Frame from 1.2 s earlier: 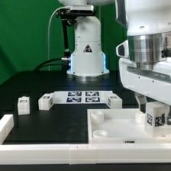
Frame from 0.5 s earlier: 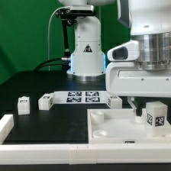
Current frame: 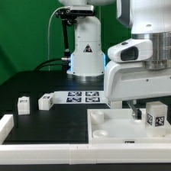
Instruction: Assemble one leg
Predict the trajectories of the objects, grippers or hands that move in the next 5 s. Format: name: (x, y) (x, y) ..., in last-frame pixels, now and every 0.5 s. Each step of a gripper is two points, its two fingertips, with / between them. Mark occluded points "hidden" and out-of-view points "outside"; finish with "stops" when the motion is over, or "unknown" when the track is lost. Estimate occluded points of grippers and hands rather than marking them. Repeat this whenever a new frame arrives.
white table leg with markers: (156, 119) (156, 119) (155, 119) (155, 119) (156, 119) (157, 119) (157, 119) (156, 119) (148, 119) (140, 119) (137, 119)
white square tabletop: (129, 127) (128, 127) (128, 127) (129, 127) (129, 127) (129, 127) (129, 127) (128, 127) (121, 126) (115, 125) (113, 125)
gripper: (141, 118)/outside (149, 117)/(163, 116) (148, 115)/(162, 117) (150, 115)/(160, 118) (141, 114)/(169, 120) (138, 117)/outside (139, 119)/(168, 115) (147, 118)/(161, 116) (141, 116)/(156, 118) (131, 114)/(143, 119) (124, 112)/(147, 121)

